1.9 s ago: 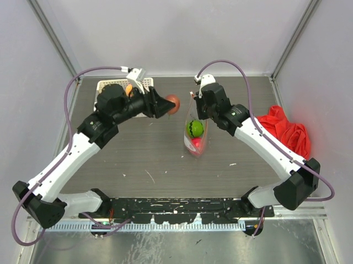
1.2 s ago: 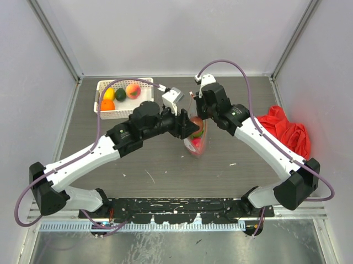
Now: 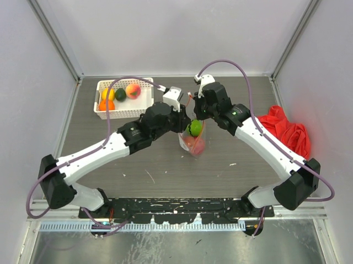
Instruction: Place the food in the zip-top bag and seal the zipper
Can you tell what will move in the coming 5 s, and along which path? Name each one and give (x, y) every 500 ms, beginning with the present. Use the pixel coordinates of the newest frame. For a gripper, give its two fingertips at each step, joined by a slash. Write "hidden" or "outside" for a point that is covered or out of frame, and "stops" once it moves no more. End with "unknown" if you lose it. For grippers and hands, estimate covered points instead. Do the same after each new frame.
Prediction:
orange: (107, 106) (107, 106) (107, 106) (107, 106) (107, 106) (109, 106) (113, 105) (119, 103) (128, 101) (146, 103) (165, 108)
robot's left gripper: (185, 117)/(190, 119) (161, 109)/(175, 112) (128, 109)/(149, 109) (107, 108)/(126, 104) (98, 104)/(117, 100) (101, 108)/(118, 105) (106, 111)/(119, 109) (106, 105)/(119, 102) (122, 105)/(136, 101) (141, 107)/(155, 106) (160, 108)/(172, 112)

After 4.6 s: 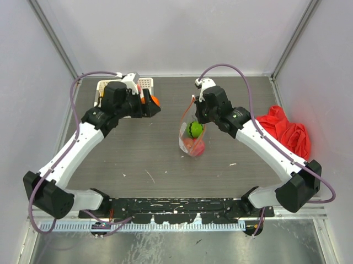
reddish-brown round fruit: (188, 143) (189, 143) (189, 143) hidden hidden hidden hidden (186, 142) (184, 141) (183, 139) (183, 138)
orange: (150, 103) (169, 109) (186, 121) (191, 126) (191, 126) (194, 129) (196, 131) (196, 132) (196, 134) (195, 136) (196, 137)
red apple: (197, 147) (197, 147) (197, 147) (197, 147) (197, 146) (196, 145) (196, 146) (196, 146) (194, 147) (191, 148) (190, 148)
robot's left gripper: (146, 109)/(159, 109) (166, 110)/(177, 114) (186, 118)/(197, 128) (186, 125)/(197, 136) (178, 123)/(193, 132) (177, 122)/(194, 131) (166, 118)/(185, 126) (165, 126)/(179, 129) (174, 126)/(175, 126) (175, 126)/(175, 126) (171, 125)/(178, 126)
robot's right gripper: (196, 115)/(197, 115) (196, 114)/(196, 114) (196, 114)/(196, 114) (197, 113)/(197, 113) (194, 115)/(195, 115) (194, 115)/(194, 115) (193, 115)/(194, 115) (193, 114)/(194, 114) (199, 111)/(200, 111) (201, 110)/(205, 109) (205, 111)/(205, 111)

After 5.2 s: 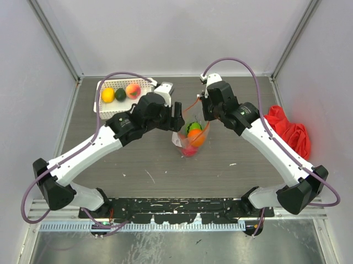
peach with green leaf: (133, 91) (133, 91) (133, 91) (133, 91) (133, 91) (133, 91) (133, 91) (135, 93) (135, 95) (136, 94) (144, 93)
small green striped watermelon: (194, 129) (198, 128) (202, 126) stops
red apple: (190, 148) (192, 146) (194, 143) stops
robot's left gripper: (169, 118)/(184, 122) (173, 113)/(189, 117) (164, 111)/(181, 113) (154, 106)/(173, 107) (129, 105)/(148, 100) (122, 95)/(140, 94) (123, 88)/(139, 92) (129, 88)/(142, 91) (132, 92)/(142, 94) (128, 89)/(139, 90) (135, 90)/(146, 90)

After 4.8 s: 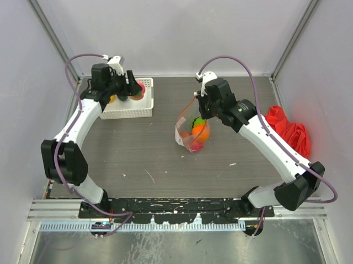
peach with green leaf: (136, 91) (158, 98) (173, 108) (191, 119) (192, 119) (191, 116) (185, 127) stops
robot's left gripper: (130, 88)/(141, 88) (149, 94)/(160, 96) (166, 103)/(177, 108) (185, 116)/(196, 122) (183, 114)/(196, 118) (186, 110)/(199, 114) (184, 109)/(201, 114) (173, 111)/(191, 116) (171, 132)/(184, 135) (178, 140)/(186, 140) (184, 139)/(184, 139)

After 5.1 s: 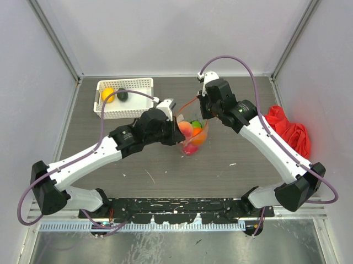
clear zip-top bag with orange zipper: (191, 126) (188, 129) (184, 132) (187, 129) (189, 126) stops
reddish-brown round fruit: (183, 139) (178, 140) (174, 141) (178, 136) (181, 132) (181, 131) (180, 131) (181, 131) stops
orange: (198, 136) (194, 139) (189, 143) (193, 139) (196, 134) (196, 134) (195, 134) (196, 133) stops
peach with green leaf: (185, 129) (184, 128) (183, 126) (188, 121) (193, 117) stops
red apple: (190, 147) (184, 150) (177, 153) (182, 150) (187, 146) (187, 146) (186, 146) (188, 146) (190, 146) stops
robot's left gripper: (184, 138)/(185, 138) (181, 128)/(181, 129) (181, 135)/(182, 135) (178, 133)/(178, 133) (178, 134)/(178, 134) (171, 132)/(179, 133) (139, 115)/(157, 114) (116, 106)/(135, 102) (113, 100)/(130, 96) (114, 94)/(130, 91) (120, 95)/(129, 93)
robot's right gripper: (202, 109)/(203, 109) (205, 109)/(205, 109) (197, 115)/(197, 115) (203, 111)/(203, 111) (203, 105)/(203, 105) (201, 106)/(201, 106) stops

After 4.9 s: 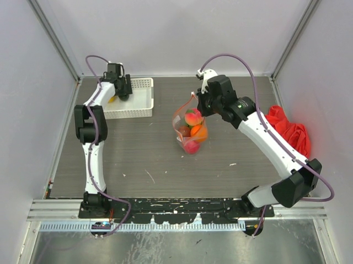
dark green avocado: (124, 95) (125, 97) (129, 94) (144, 95) (158, 99) (176, 112) (190, 123) (187, 132) (187, 138) (186, 140) (186, 141)
robot's left gripper: (118, 94)/(130, 93) (120, 98)/(130, 96) (124, 93)/(133, 90) (140, 97)/(150, 95) (152, 100)/(162, 101) (175, 112)/(185, 116) (184, 123)/(195, 128) (180, 124)/(194, 131) (172, 120)/(190, 128) (147, 106)/(168, 110) (119, 104)/(139, 102)

